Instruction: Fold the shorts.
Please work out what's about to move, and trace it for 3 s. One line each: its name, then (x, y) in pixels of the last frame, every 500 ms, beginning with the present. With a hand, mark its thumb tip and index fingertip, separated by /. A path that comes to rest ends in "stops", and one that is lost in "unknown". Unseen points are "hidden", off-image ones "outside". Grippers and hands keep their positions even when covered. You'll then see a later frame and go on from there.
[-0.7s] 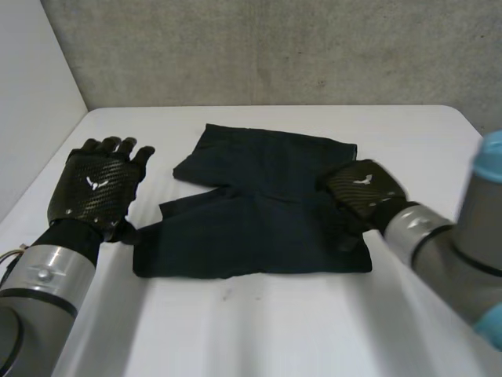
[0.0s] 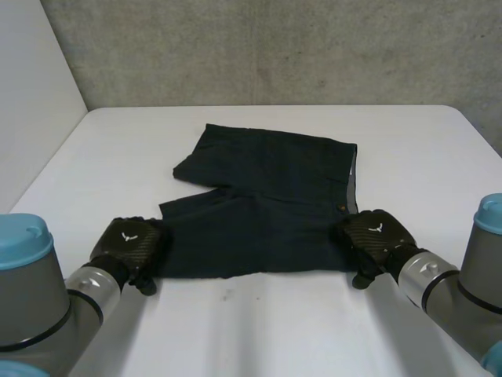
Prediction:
dark shorts: (263, 207) (263, 205) (264, 208) (268, 219) (274, 230) (290, 221) (308, 198)
left robot hand: (149, 289)/(166, 232) (150, 271)/(166, 223) (144, 262)/(160, 221) (131, 268)/(146, 227) (140, 244)/(157, 202) (191, 180)/(205, 141) (228, 146)/(236, 112)
right robot hand: (358, 283)/(334, 233) (353, 258)/(337, 221) (352, 251)/(339, 222) (361, 271)/(340, 240) (373, 271)/(349, 239) (388, 222)/(368, 193) (393, 177)/(379, 152)

